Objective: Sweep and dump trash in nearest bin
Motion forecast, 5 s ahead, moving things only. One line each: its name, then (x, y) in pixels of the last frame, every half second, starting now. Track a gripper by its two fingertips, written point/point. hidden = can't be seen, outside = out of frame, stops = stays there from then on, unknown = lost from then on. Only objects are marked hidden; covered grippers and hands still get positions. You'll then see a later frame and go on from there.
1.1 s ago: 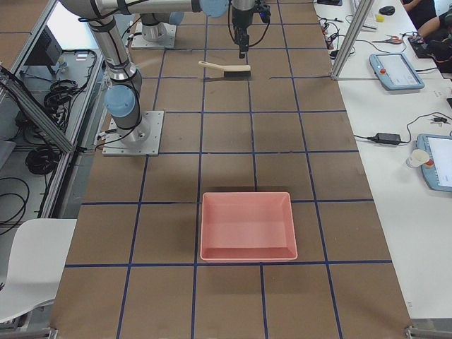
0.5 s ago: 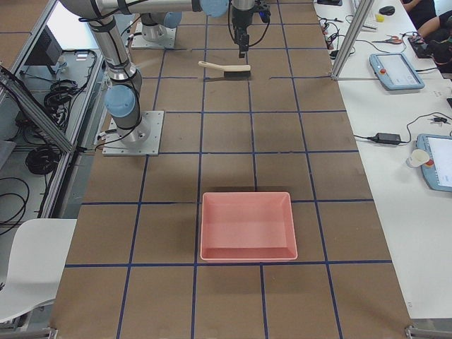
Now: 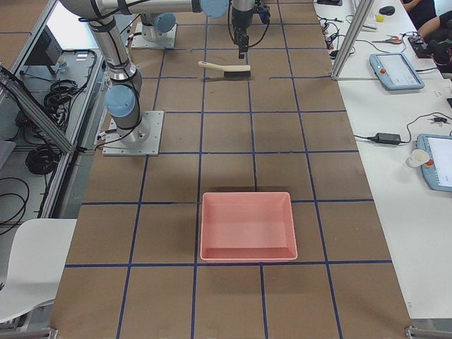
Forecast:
beige dustpan: hidden hidden hidden (292, 42) (291, 48) (289, 54) (286, 60) (282, 65) (278, 69) (277, 71) (275, 72)
robot's left gripper: outside outside (274, 1)/(271, 3) (277, 18)/(276, 21) (276, 26)/(275, 29) (273, 30)/(272, 34) (270, 36)/(269, 40) (263, 45)/(262, 48) (258, 50)/(257, 54) (254, 48)/(252, 56) (256, 23)/(255, 32)

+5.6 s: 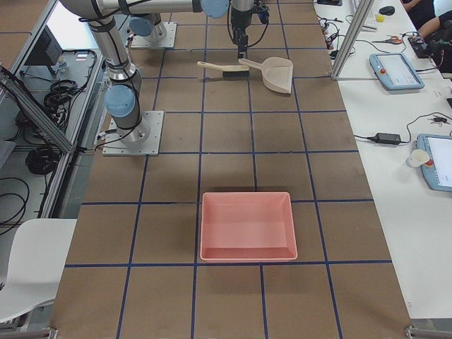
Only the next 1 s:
robot's left gripper: outside/(246, 9) outside outside

